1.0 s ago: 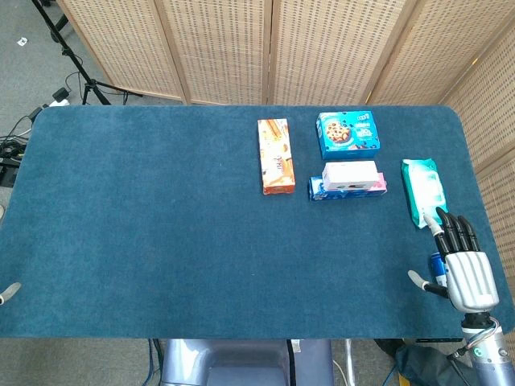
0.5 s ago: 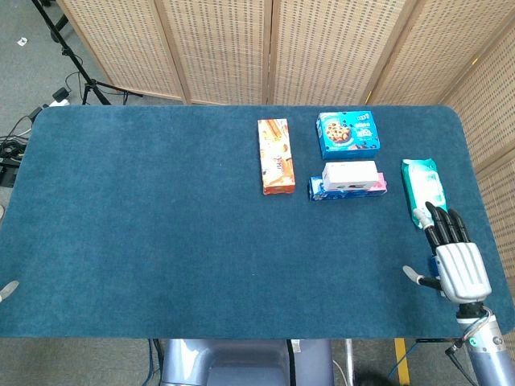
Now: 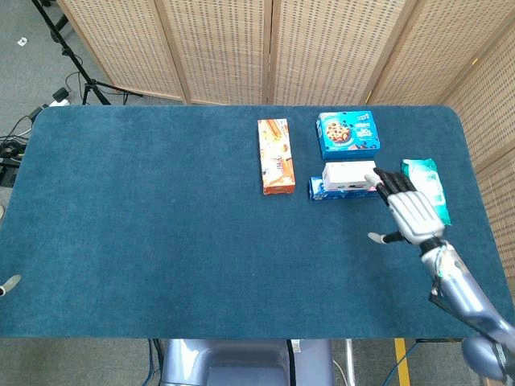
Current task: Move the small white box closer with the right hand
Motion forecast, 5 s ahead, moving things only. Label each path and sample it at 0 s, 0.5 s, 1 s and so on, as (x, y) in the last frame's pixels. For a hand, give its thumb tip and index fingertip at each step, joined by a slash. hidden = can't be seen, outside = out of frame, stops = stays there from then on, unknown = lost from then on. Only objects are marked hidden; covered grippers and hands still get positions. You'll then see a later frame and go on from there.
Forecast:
small white box: (350, 175) (350, 175) (350, 176) (354, 193) (360, 223) (362, 243) (363, 252) (361, 251) (347, 246) (330, 234) (330, 228)
left robot hand: (20, 277)/(2, 208) (23, 269)/(2, 208) (27, 268)/(3, 209) (28, 270)/(4, 210) (27, 273)/(4, 211) (25, 275)/(3, 210) (23, 276)/(2, 209) (21, 276)/(2, 208) (23, 276)/(2, 209) (26, 278)/(2, 211) (28, 278)/(4, 218)
right robot hand: (369, 235)/(367, 176) (344, 191)/(347, 140) (346, 191)/(343, 149) (353, 205)/(349, 171) (358, 240)/(351, 198) (357, 264)/(344, 215) (348, 276)/(329, 230) (349, 271)/(333, 237) (337, 263)/(326, 230) (327, 244)/(330, 212) (327, 233)/(337, 205)

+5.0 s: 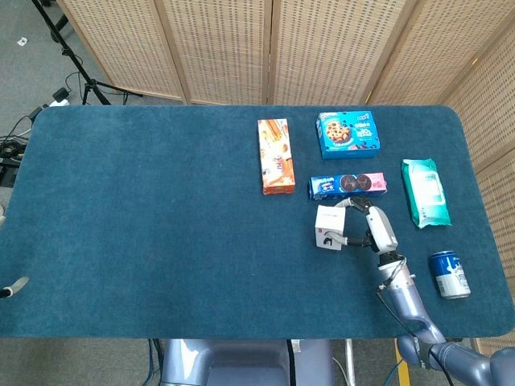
small white box: (330, 228) (334, 228) (339, 229) (340, 232) (340, 232) (340, 232) (334, 232) (319, 234) (323, 239) (327, 242) (329, 245)
right robot hand: (327, 233)/(337, 205) (333, 236)/(337, 200) (345, 239)/(350, 192) (351, 252)/(340, 200) (347, 255)/(316, 212) (337, 248)/(311, 215) (332, 245)/(315, 217) (326, 243)/(312, 215) (331, 246)/(326, 218) (337, 252)/(335, 216) (352, 261)/(346, 212)

